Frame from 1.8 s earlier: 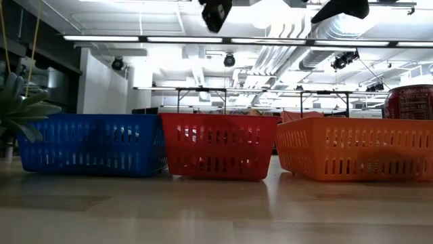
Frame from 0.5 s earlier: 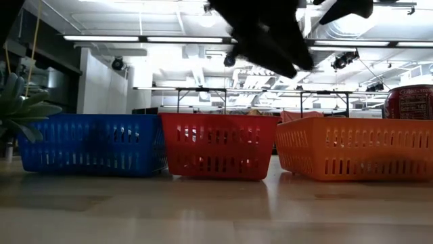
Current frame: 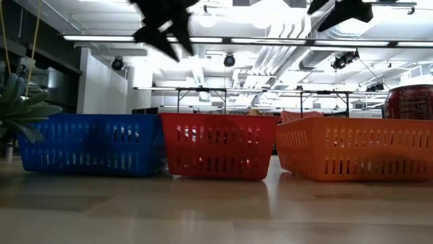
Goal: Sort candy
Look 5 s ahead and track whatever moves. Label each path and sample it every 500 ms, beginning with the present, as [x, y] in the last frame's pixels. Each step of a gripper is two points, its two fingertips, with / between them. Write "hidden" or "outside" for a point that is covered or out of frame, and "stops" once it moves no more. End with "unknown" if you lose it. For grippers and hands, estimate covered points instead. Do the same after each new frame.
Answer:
robot's left gripper: [180, 61]/[193, 55] [162, 80]/[171, 72] [169, 73]/[176, 63] [168, 73]/[176, 63] [171, 70]/[178, 58] [172, 68]/[179, 56] [169, 54]/[176, 41] [170, 38]/[173, 23] [178, 24]/[180, 4] [180, 15]/outside [179, 22]/[183, 2]
robot's right gripper: [309, 15]/[319, 30] [308, 89]/[326, 92] [315, 134]/[332, 132] [316, 147]/[329, 144] [322, 149]/[323, 149] [315, 151]/[319, 150] [308, 136]/[308, 136] [303, 61]/[303, 61] [363, 66]/[363, 66] [368, 86]/[366, 89] [354, 71]/[354, 76]

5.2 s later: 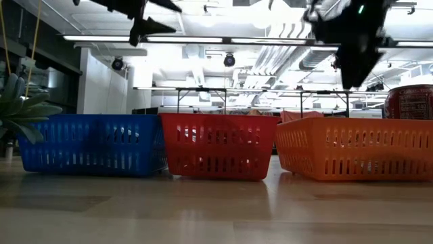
orange candy packet: hidden hidden hidden hidden hidden [365, 58] [375, 107] [379, 127] stops
robot's left gripper: [176, 30]/[181, 13] [174, 57]/[179, 45] [173, 64]/[177, 53] [171, 60]/[175, 49] [175, 51]/[178, 39] [199, 35]/[203, 16] [203, 18]/outside [182, 23]/[187, 4] [108, 103]/[123, 104] [84, 139]/[103, 136] [74, 155]/[90, 149]
robot's right gripper: [347, 89]/[356, 87] [339, 133]/[358, 134] [339, 144]/[357, 147] [345, 148]/[347, 148] [295, 89]/[295, 89] [364, 61]/[364, 61] [373, 82]/[371, 87] [362, 52]/[349, 70] [300, 43]/[305, 57] [287, 56]/[298, 68] [289, 59]/[299, 71]

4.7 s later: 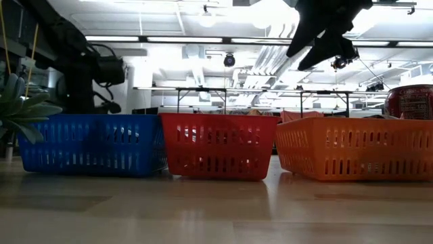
orange candy packet: hidden hidden hidden [169, 64] [244, 30] [334, 45] hidden hidden hidden hidden hidden
robot's left gripper: [78, 143]/[96, 139] [73, 157]/[89, 151] [103, 143]/[104, 142] [170, 68]/[170, 68] [236, 30]/[236, 30] [339, 47]/[339, 47] [324, 84]/[330, 77] [233, 57]/[239, 43] [191, 40]/[195, 23] [183, 24]/[189, 10] [169, 26]/[177, 17]
robot's right gripper: [288, 57]/[298, 70] [290, 58]/[299, 70] [301, 51]/[308, 65] [303, 33]/[309, 49] [298, 17]/[303, 37] [323, 4]/[321, 28] [317, 7]/[318, 29] [295, 38]/[307, 52] [342, 118]/[358, 114] [349, 147]/[361, 140] [362, 159]/[377, 152]

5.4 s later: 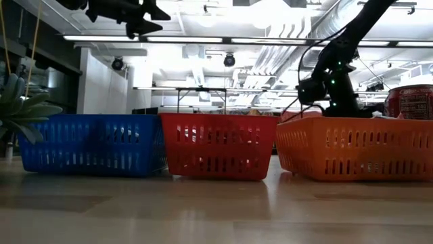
orange candy packet: hidden hidden hidden hidden hidden [290, 79] [335, 73] [378, 119] stops
robot's left gripper: [163, 28]/[170, 19] [162, 29]/[169, 20] [164, 27]/[170, 18] [161, 24]/[168, 15] [162, 23]/[168, 14] [167, 20]/[171, 10] [181, 10]/outside outside [188, 10]/outside [166, 37]/[170, 26] [174, 63]/[177, 51]
robot's right gripper: [355, 151]/[367, 146] [350, 159]/[364, 155] [355, 161]/[355, 161] [332, 151]/[332, 151] [303, 118]/[303, 118] [277, 71]/[277, 71] [342, 50]/[342, 50] [344, 63]/[344, 63] [293, 64]/[303, 78] [288, 81]/[307, 85] [313, 138]/[331, 135]

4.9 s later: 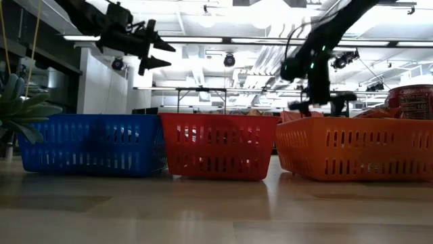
robot's left gripper: [172, 63]/[176, 51] [178, 56]/[181, 43] [178, 56]/[181, 43] [177, 52]/[179, 39] [172, 43]/[173, 29] [203, 22]/[200, 1] outside outside outside outside outside
robot's right gripper: [313, 128]/[332, 125] [315, 156]/[331, 151] [320, 156]/[321, 156] [300, 157]/[300, 157] [257, 117]/[258, 117] [251, 57]/[251, 57] outside outside outside outside outside

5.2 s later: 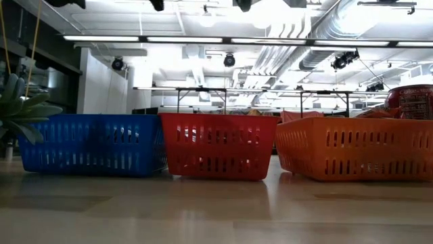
blue and silver candy packet: hidden [157, 3] [129, 28] [113, 43] hidden hidden hidden hidden hidden hidden hidden
robot's left gripper: outside outside [139, 20]/[139, 19] [118, 23]/[118, 23] [130, 77]/[128, 72] [116, 76]/[108, 51] outside outside outside outside [150, 17]/outside
robot's right gripper: outside [256, 18]/[259, 38] [295, 26]/[291, 43] outside/[317, 17] outside/[330, 5] outside/[334, 10] outside/[327, 11] [294, 11]/[305, 22] outside [312, 29]/[325, 35] [336, 87]/[354, 92]

